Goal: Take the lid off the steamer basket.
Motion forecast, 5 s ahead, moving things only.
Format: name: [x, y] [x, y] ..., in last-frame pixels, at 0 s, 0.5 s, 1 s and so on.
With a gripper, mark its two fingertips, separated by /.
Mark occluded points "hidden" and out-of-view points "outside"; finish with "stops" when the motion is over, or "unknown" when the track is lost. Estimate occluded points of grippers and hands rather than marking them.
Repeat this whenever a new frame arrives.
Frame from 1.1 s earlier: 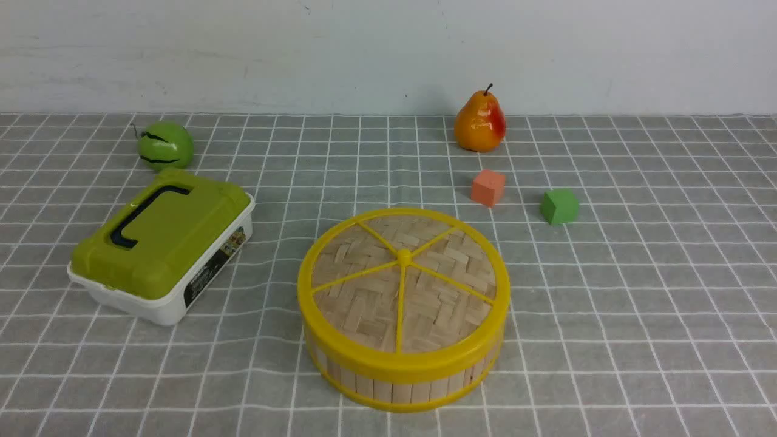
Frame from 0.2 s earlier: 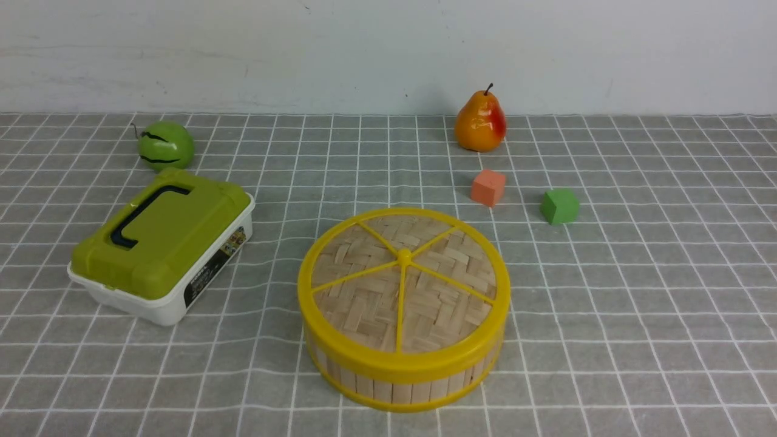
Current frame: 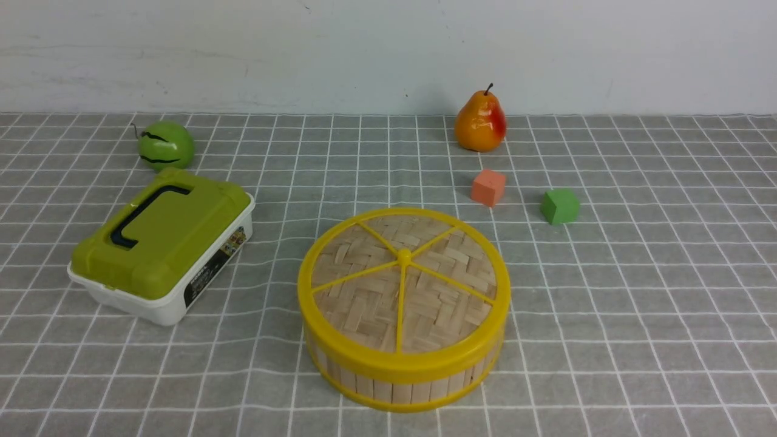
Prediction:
yellow-rimmed woven bamboo steamer lid: [404, 290] [404, 290] [404, 290] [404, 290] [404, 290] [404, 290] [404, 290] [404, 290] [404, 290] [404, 290] [422, 262]
robot's right gripper: outside outside outside outside outside outside outside [475, 203]/[486, 194] [407, 276]/[441, 249] [392, 264]/[417, 245] [405, 253]/[411, 248]

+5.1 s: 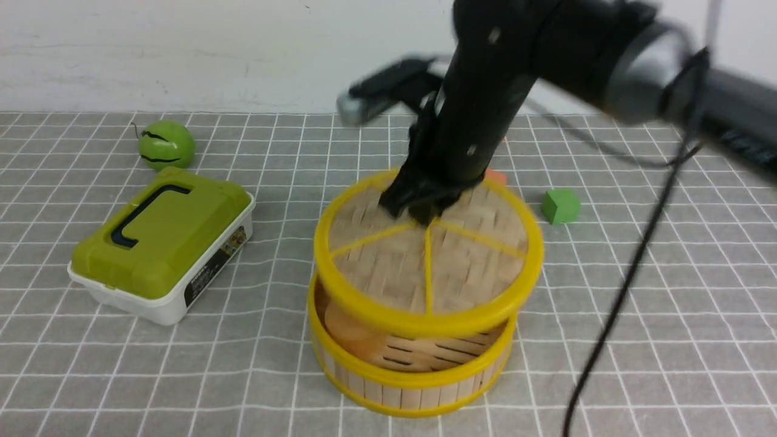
yellow-rimmed woven bamboo steamer lid: [429, 251] [599, 233] [647, 317] [633, 336] stops
robot's right gripper: [420, 214]/[427, 209] [673, 166]/[683, 161] [634, 297]/[645, 295] [663, 211]/[717, 203] outside outside outside outside outside stops

